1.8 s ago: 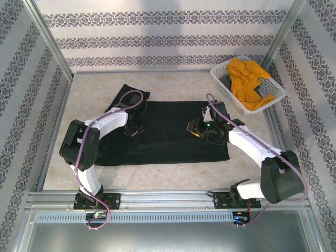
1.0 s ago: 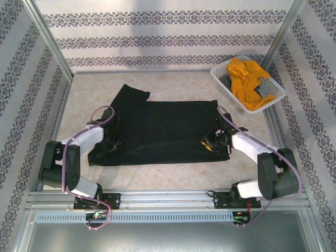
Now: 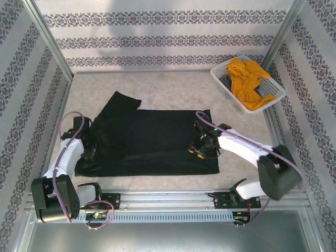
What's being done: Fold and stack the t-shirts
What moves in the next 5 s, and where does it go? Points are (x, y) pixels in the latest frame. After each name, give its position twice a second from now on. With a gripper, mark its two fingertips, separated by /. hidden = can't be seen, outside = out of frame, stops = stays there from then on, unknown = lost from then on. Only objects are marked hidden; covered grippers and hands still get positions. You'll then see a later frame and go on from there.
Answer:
black t-shirt: (146, 142) (146, 142) (146, 142) (146, 142) (146, 142) (146, 142) (146, 142) (146, 142) (146, 143) (147, 147) (148, 151)
robot's left gripper: (94, 152)/(96, 147) (103, 104)/(106, 100) (109, 94)/(114, 89) (113, 96)/(119, 92) (114, 95)/(115, 95) (111, 103)/(111, 103) (113, 104)/(113, 104) (113, 101)/(113, 101) (110, 106)/(110, 106) (100, 115)/(100, 115) (95, 133)/(95, 133)
robot's right gripper: (192, 151)/(198, 155) (197, 109)/(203, 113) (195, 102)/(201, 106) (196, 101)/(202, 106) (201, 109)/(207, 114) (209, 107)/(214, 112) (206, 106)/(211, 109) (207, 108)/(209, 110) (209, 108)/(209, 108) (211, 112)/(211, 112) (215, 131)/(215, 131)

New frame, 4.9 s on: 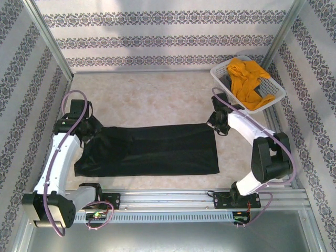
robot's left gripper: (96, 130)/(96, 130) (91, 141)/(91, 141) (91, 150)/(91, 149) (93, 155)/(93, 155) (94, 157)/(94, 157) (101, 165)/(101, 165) (103, 170)/(105, 169) (92, 146)/(100, 137) (84, 141)/(90, 133) (84, 143)/(89, 136) (85, 142)/(86, 141)
robot's right gripper: (215, 127)/(215, 127) (216, 138)/(216, 138) (216, 147)/(216, 148) (216, 149)/(216, 149) (214, 148)/(219, 151) (208, 135)/(214, 138) (206, 137)/(212, 140) (200, 138)/(206, 141) stops

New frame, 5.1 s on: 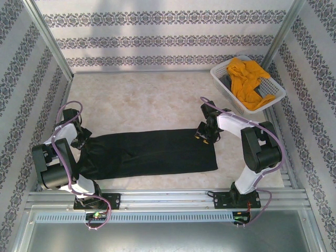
black t-shirt: (146, 153) (146, 153) (148, 152) (150, 129) (150, 121) (150, 120) (151, 122) (152, 125) stops
robot's left gripper: (84, 143)/(85, 141) (87, 138)/(91, 133) (109, 148)/(112, 144) (117, 123)/(121, 116) (114, 115)/(120, 107) (121, 121)/(129, 116) (127, 127)/(135, 123) (123, 135)/(134, 131) (131, 129)/(141, 128) (134, 132)/(142, 133) (140, 134)/(140, 134)
robot's right gripper: (199, 137)/(204, 141) (196, 132)/(201, 134) (193, 134)/(198, 137) (196, 117)/(200, 120) (192, 98)/(198, 103) (184, 104)/(190, 108) (184, 106)/(190, 110) (184, 109)/(190, 113) (184, 110)/(191, 114) stops

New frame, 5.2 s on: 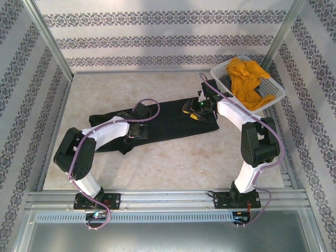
robot's left gripper: (141, 134)/(141, 134) (137, 137)/(142, 137) (144, 129)/(146, 129) (142, 138)/(146, 137) (108, 137)/(115, 133) (106, 139)/(111, 134) (108, 140)/(112, 135) (111, 139)/(112, 137) (107, 133)/(107, 133) (104, 125)/(104, 125) (103, 128)/(104, 128)
robot's right gripper: (185, 111)/(191, 116) (185, 113)/(191, 117) (184, 114)/(190, 119) (184, 118)/(190, 122) (178, 118)/(184, 122) (168, 119)/(174, 123) (168, 120)/(173, 124) (168, 120)/(173, 123) (169, 119)/(175, 123) (170, 118)/(176, 122) (174, 117)/(179, 121)

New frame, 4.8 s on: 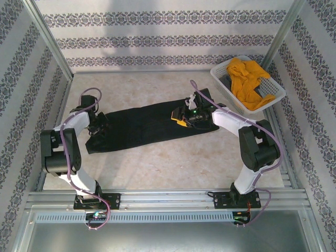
black t-shirt: (152, 124) (152, 124) (152, 124) (157, 123) (168, 123) (171, 123) (172, 123) (172, 123) (171, 122) (168, 127) (164, 123)
robot's left gripper: (104, 126)/(104, 126) (94, 125)/(100, 121) (119, 144)/(122, 140) (115, 129)/(118, 125) (139, 97)/(142, 94) (144, 94)/(150, 88) (146, 138)/(153, 133) (155, 171)/(163, 166) (161, 171)/(166, 168) (156, 171)/(157, 170) (147, 170)/(147, 170)
robot's right gripper: (172, 118)/(178, 122) (184, 113)/(189, 117) (194, 104)/(197, 106) (200, 122)/(205, 124) (192, 156)/(198, 159) (181, 150)/(189, 156) (202, 157)/(212, 162) (203, 165)/(206, 166) (201, 166)/(201, 166) (199, 169)/(199, 169) (192, 169)/(192, 169)

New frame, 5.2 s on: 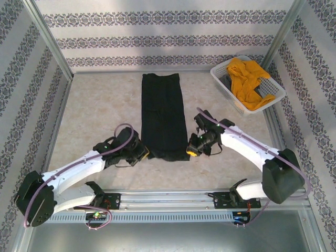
black t-shirt: (164, 119) (162, 112) (161, 108) (161, 108) (161, 108) (161, 102) (162, 92) (164, 107) (166, 122) (166, 115) (165, 111)
robot's left gripper: (147, 153)/(147, 153) (144, 121)/(144, 121) (140, 118)/(145, 110) (135, 144)/(140, 136) (139, 142)/(142, 136) (145, 127)/(145, 126) (144, 111)/(144, 111) (144, 163)/(145, 163) (147, 138)/(147, 138) (145, 98)/(145, 98) (142, 104)/(145, 96)
robot's right gripper: (189, 153)/(189, 153) (182, 119)/(182, 119) (179, 107)/(186, 112) (180, 134)/(188, 140) (178, 136)/(183, 140) (180, 130)/(180, 130) (182, 111)/(182, 111) (187, 160)/(187, 160) (189, 141)/(189, 141) (184, 95)/(185, 96) (184, 84)/(190, 90)

